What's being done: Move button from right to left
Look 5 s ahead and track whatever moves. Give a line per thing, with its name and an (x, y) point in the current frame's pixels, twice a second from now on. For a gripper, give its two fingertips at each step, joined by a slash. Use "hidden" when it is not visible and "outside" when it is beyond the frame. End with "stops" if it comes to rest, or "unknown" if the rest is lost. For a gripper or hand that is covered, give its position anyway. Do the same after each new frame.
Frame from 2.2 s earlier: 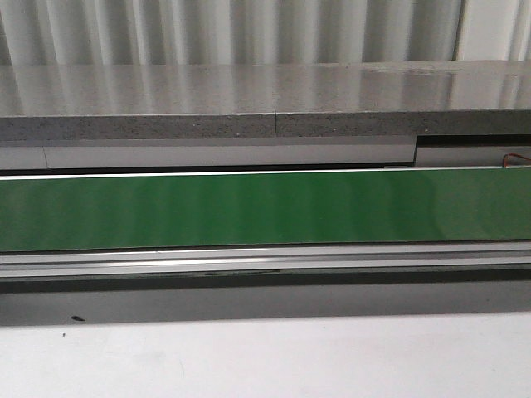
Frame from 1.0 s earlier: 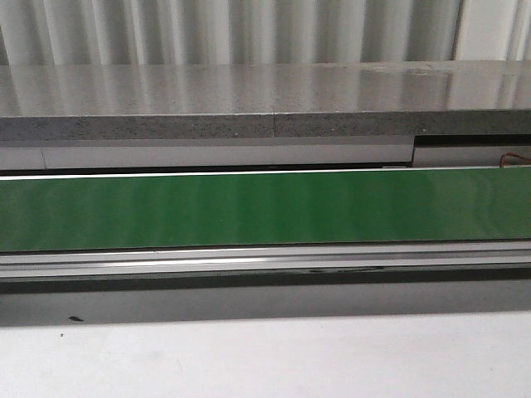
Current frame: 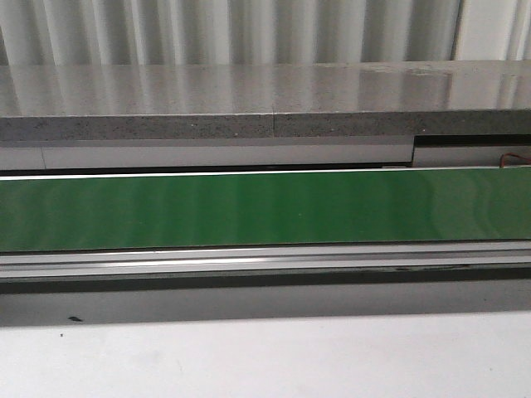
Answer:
yellow-capped push button with blue base: hidden hidden hidden (496, 188) (458, 189) (419, 190) (384, 191) (348, 192) (311, 193) (272, 194) (232, 195)
robot's left gripper: outside outside outside outside outside outside outside outside outside outside outside/(65, 119)

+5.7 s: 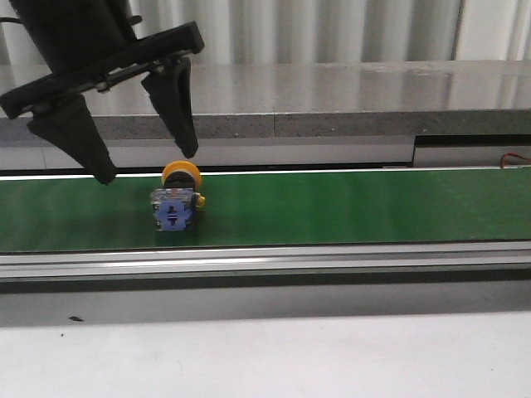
yellow-capped push button with blue base: (177, 197) (137, 198) (117, 197) (26, 144) hidden hidden hidden hidden hidden hidden hidden
robot's left gripper: (123, 198)/(189, 180) (107, 239)/(172, 234) (101, 230)/(138, 229) (5, 171)/(41, 172) outside outside outside outside outside outside outside

